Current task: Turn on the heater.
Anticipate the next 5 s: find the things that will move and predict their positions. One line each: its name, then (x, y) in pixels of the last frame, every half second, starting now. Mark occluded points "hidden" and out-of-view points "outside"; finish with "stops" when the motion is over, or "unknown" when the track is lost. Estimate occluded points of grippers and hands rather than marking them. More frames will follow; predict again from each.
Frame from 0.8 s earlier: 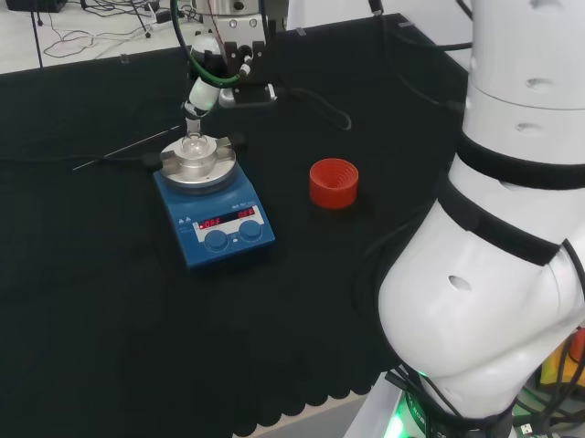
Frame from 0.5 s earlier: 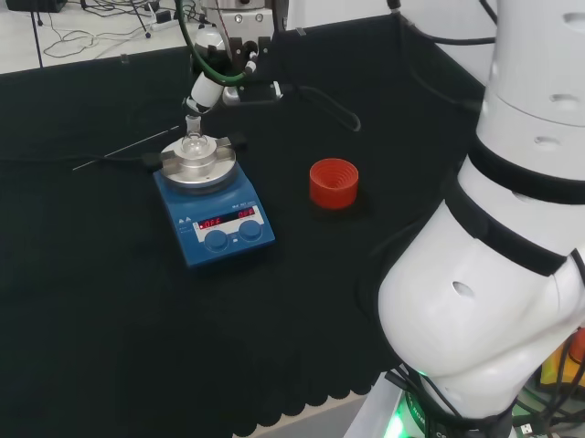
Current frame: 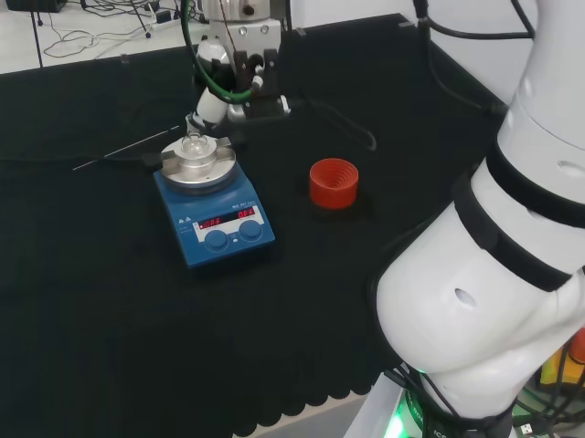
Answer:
robot's hand: (202, 110) (228, 167) (240, 203) (242, 214) (238, 222) (242, 235) (244, 234) (244, 235) (243, 235) (244, 237) (242, 231)

